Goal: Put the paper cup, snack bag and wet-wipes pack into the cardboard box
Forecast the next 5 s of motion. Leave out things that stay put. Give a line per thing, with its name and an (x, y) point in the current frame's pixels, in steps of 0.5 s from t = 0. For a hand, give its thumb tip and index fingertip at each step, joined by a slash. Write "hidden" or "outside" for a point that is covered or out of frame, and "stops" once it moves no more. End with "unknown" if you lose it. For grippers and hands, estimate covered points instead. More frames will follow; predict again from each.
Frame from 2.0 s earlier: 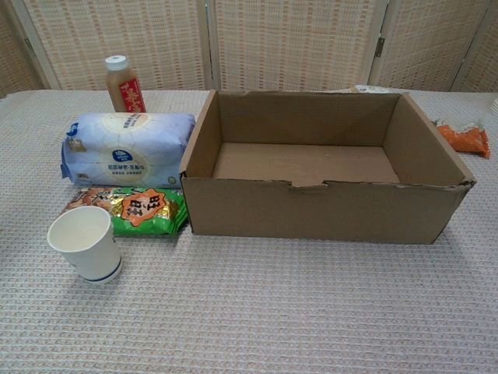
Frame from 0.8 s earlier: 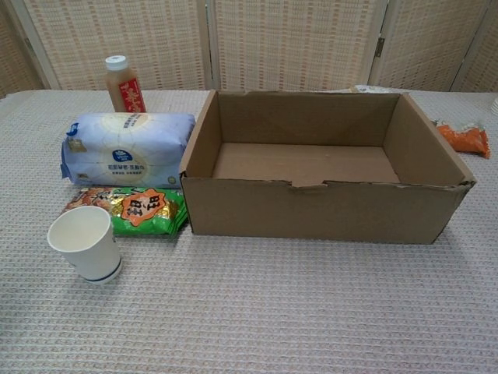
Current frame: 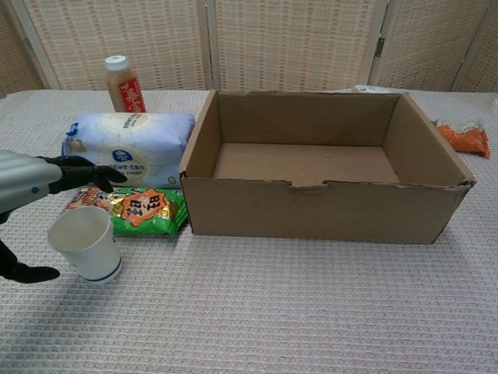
white paper cup: (86, 244) (86, 244) (86, 244) (78, 248) (48, 214) (68, 58) (225, 34) (318, 147) (303, 186) (264, 183) (236, 169)
five-fingered robot hand: (58, 273)/(125, 179) (62, 278)/(125, 194) (75, 276)/(127, 213) (86, 268)/(115, 232) (60, 234)/(89, 200) (78, 66)/(105, 35) (247, 44)/(266, 14) (302, 85)/(330, 2) (180, 84)/(209, 8) (29, 160)/(70, 69) (53, 238)/(94, 174)

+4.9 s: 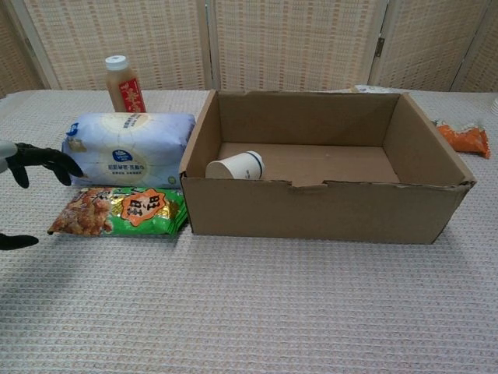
green and orange snack bag: (121, 211) (121, 211) (121, 211) (116, 208) (91, 180) (72, 103) (217, 87) (296, 106) (298, 158) (305, 175) (305, 175)
five-fingered robot hand: (37, 241)/(82, 175) (88, 231)/(121, 174) (106, 230)/(133, 178) (109, 232)/(127, 189) (86, 194)/(90, 162) (62, 123)/(62, 81) (210, 103)/(206, 65) (293, 105)/(307, 46) (213, 98)/(243, 20) (96, 120)/(128, 60) (106, 153)/(139, 100)

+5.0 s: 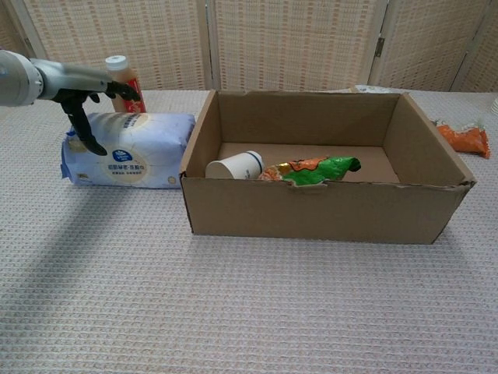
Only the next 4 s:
green and orange snack bag: (305, 175) (305, 175) (305, 175) (305, 175) (305, 175) (305, 175) (305, 175) (304, 184) (303, 186)
light blue wet-wipes pack: (128, 150) (128, 150) (124, 150) (117, 142) (108, 64) (209, 30) (310, 61) (338, 132) (341, 148)
five-fingered robot hand: (106, 153)/(139, 100) (125, 158)/(154, 105) (110, 158)/(134, 110) (96, 149)/(114, 102) (85, 74)/(97, 19) (176, 39)/(196, 0) (273, 74)/(296, 14) (246, 41)/(273, 3) (81, 10)/(115, 0)

